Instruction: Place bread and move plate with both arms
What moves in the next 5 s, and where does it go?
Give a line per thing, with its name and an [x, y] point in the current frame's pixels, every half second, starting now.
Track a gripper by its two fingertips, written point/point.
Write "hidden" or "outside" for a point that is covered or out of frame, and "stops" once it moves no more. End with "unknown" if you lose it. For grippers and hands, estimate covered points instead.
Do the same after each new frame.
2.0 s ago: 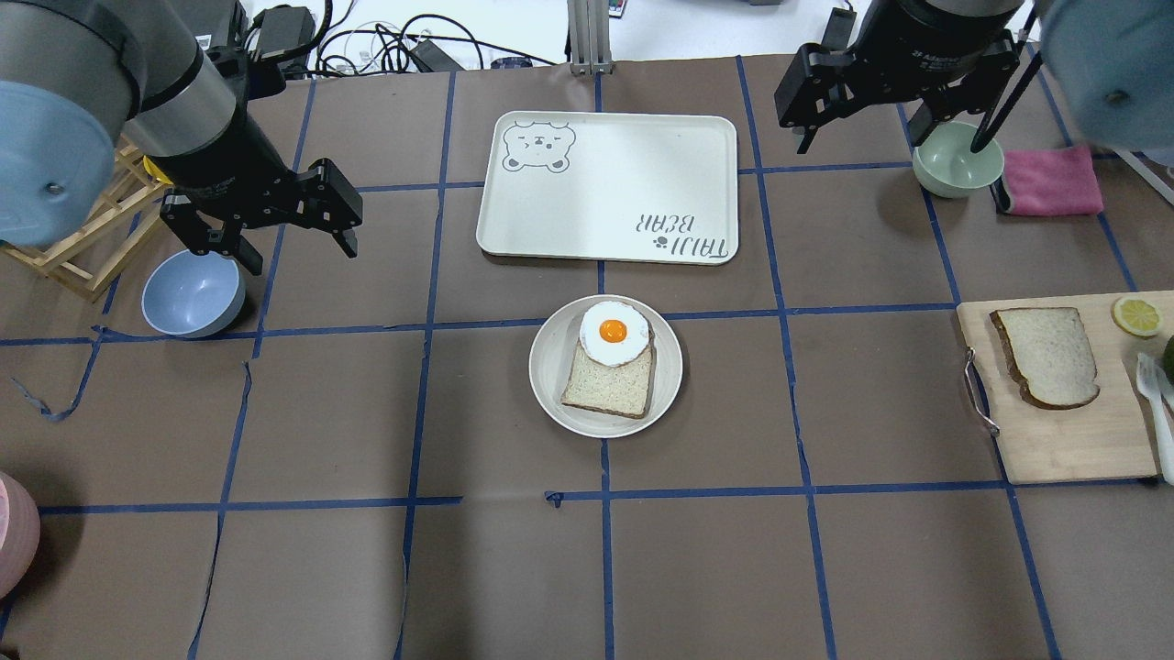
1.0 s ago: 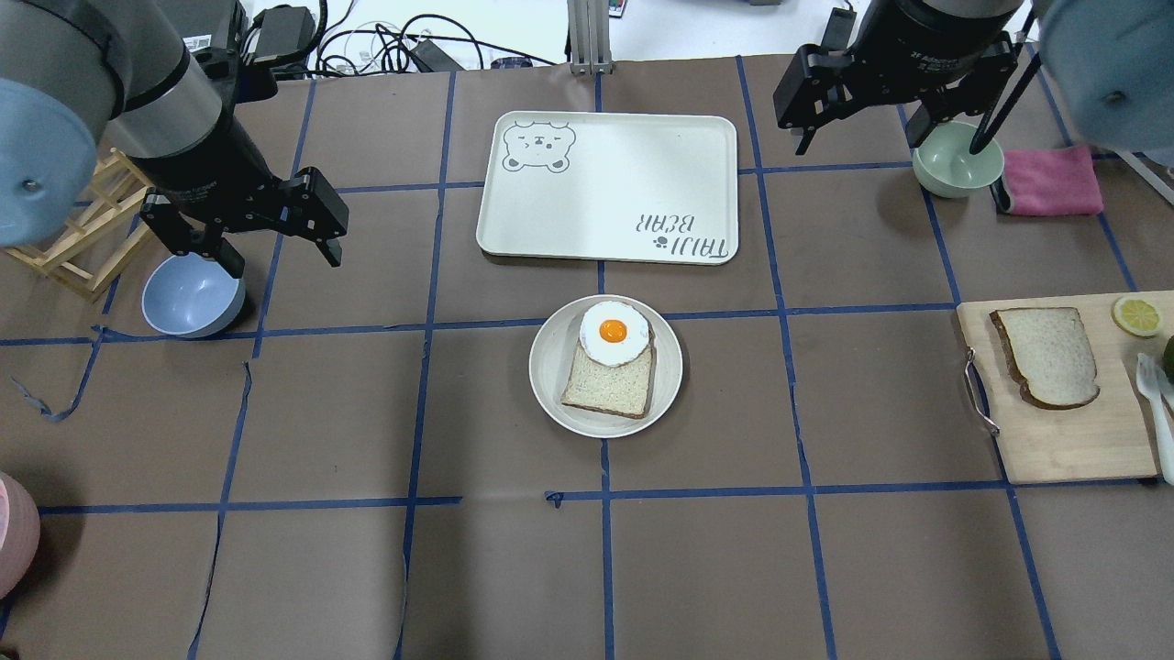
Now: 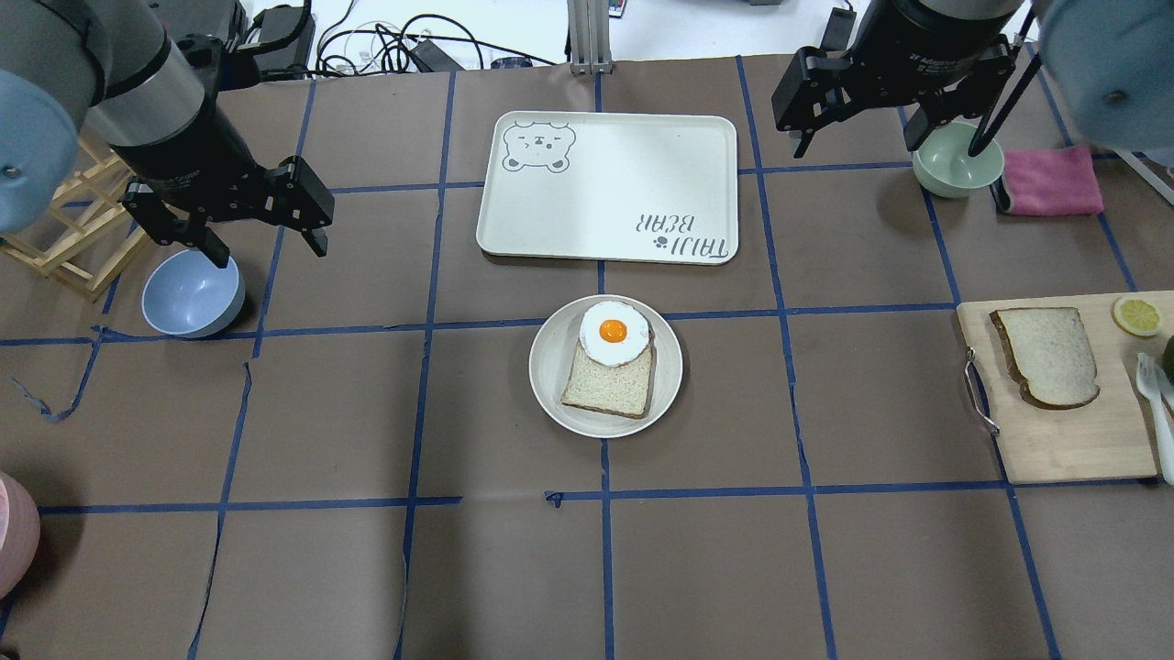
robot's left gripper: [229, 260]/[320, 249] [226, 260]/[317, 250] [233, 263]/[324, 254] [233, 264]/[325, 256] [232, 267]/[323, 258] [230, 267]/[322, 258] [229, 267]/[321, 257] [228, 268]/[320, 259] [226, 268]/[318, 258] [214, 273]/[307, 264] [204, 274]/[299, 268]
robot's right gripper: [799, 148]/[903, 143] [796, 154]/[898, 148] [851, 192]/[947, 182] [931, 256]/[1020, 253] [964, 317]/[1042, 315] [976, 350]/[1042, 345] [979, 378]/[1025, 375] [991, 380]/[1028, 376] [996, 379]/[1023, 377] stops

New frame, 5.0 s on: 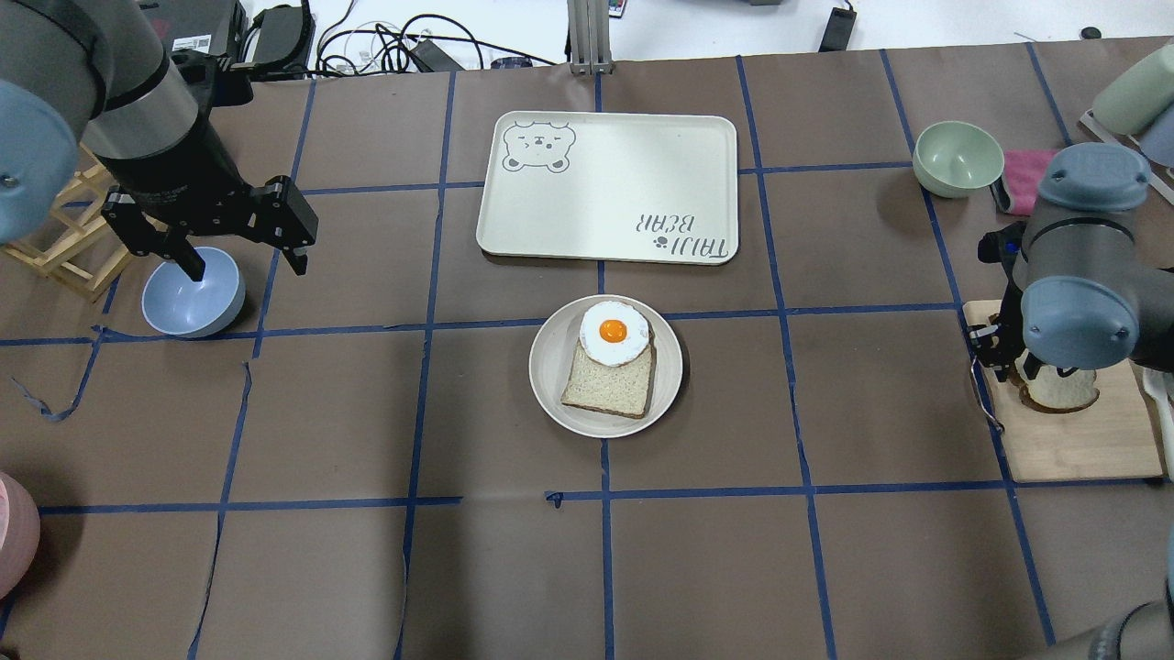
bread slice with dark crust: [1047, 359] [1047, 359] [1049, 354] [1049, 330] [966, 288] [747, 261] [665, 291] [606, 348] stops
robot's right gripper: [1001, 373]/[1026, 371] [1010, 372]/[1016, 372] [1015, 364]/[1020, 364] [1022, 336]/[1026, 335] [935, 286]/[939, 285] [701, 250]/[705, 250] [589, 296]/[592, 297] [571, 343]/[574, 344] [574, 349]/[578, 349] [556, 340]/[585, 346] [570, 281]/[628, 287]

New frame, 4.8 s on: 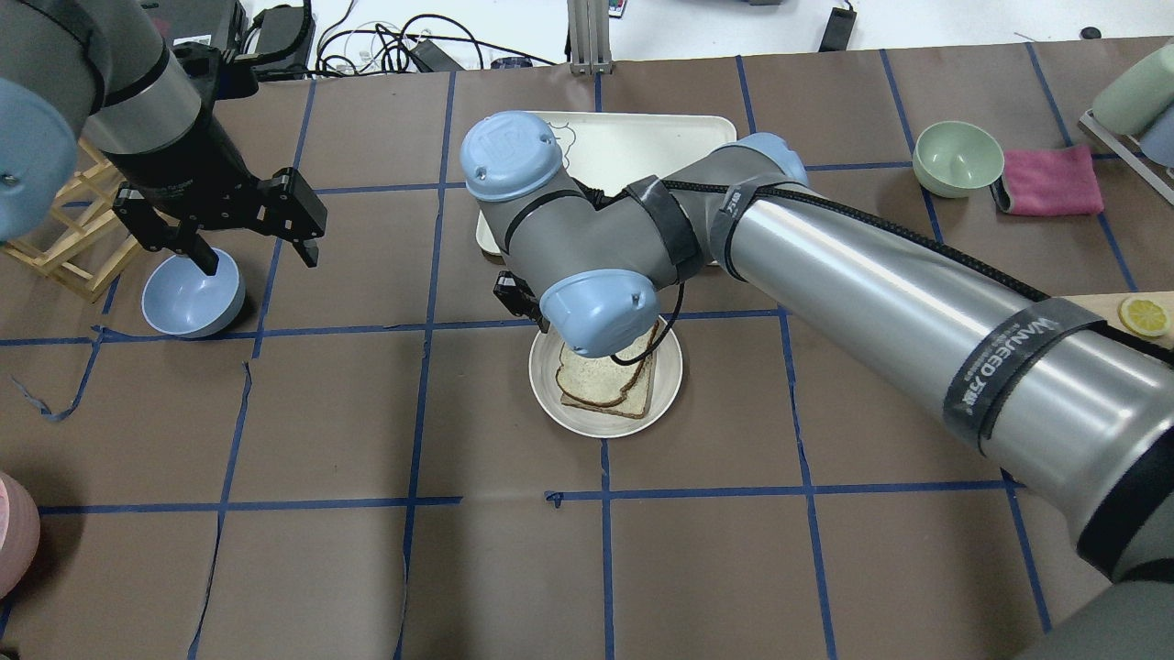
bread slice with dark crust: [605, 352] [605, 352] [605, 352] [605, 352] [605, 352] [605, 352] [605, 352] [604, 349] [592, 296] [593, 230] [601, 165]
round white plate: [605, 367] [605, 367] [605, 367] [605, 367] [605, 367] [605, 367] [605, 367] [604, 365] [588, 314] [586, 247] [594, 179]
square bread slice: [611, 374] [611, 374] [611, 374] [611, 374] [611, 374] [611, 374] [611, 374] [608, 373] [593, 321] [593, 255] [601, 187]
robot's left gripper: [217, 268]/[310, 260] [225, 262]/[315, 254] [297, 269]/[379, 266] [422, 300]/[487, 304] [476, 317]/[527, 324] [502, 328]/[542, 335] [523, 345]/[545, 350] [534, 340]/[538, 341] [514, 289]/[517, 289] [507, 226]/[510, 226] [522, 172]/[524, 172]
robot's right gripper: [553, 323]/[594, 331] [622, 227]/[695, 229] [694, 195]/[779, 183] [728, 203]/[817, 187] [791, 200]/[885, 184] stops

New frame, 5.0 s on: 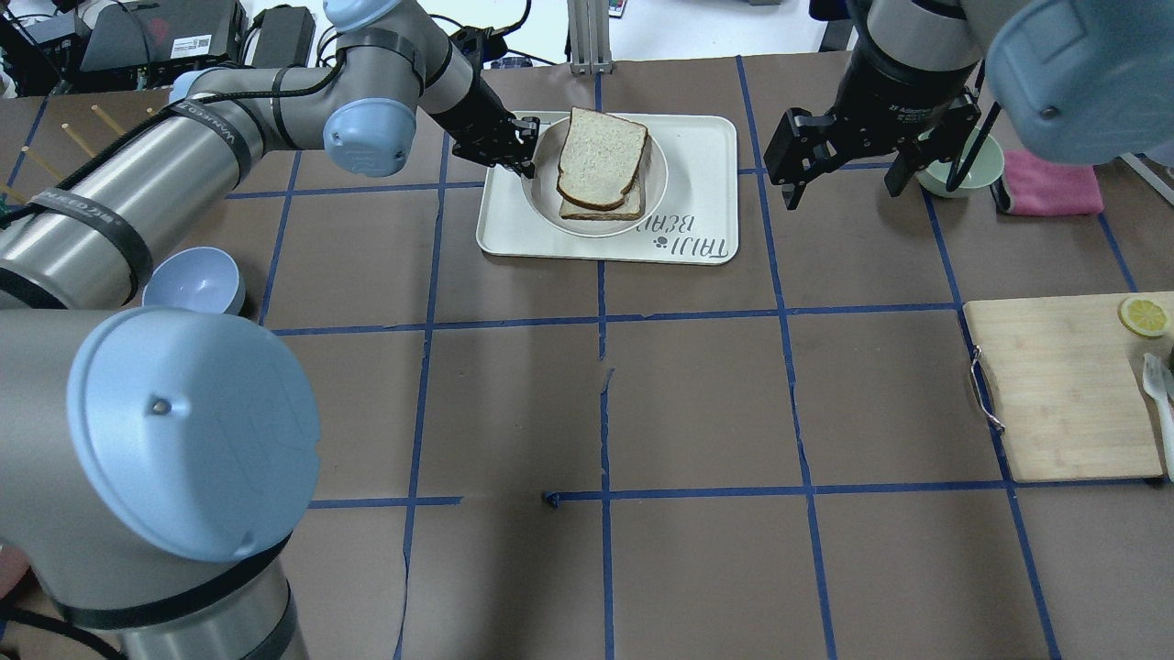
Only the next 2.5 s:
robot's left gripper: [523, 171]/[526, 170] [535, 170]/[537, 169] [510, 165]/[544, 157] [434, 154]/[494, 144] [331, 154]/[405, 138] [233, 180]/[321, 161]

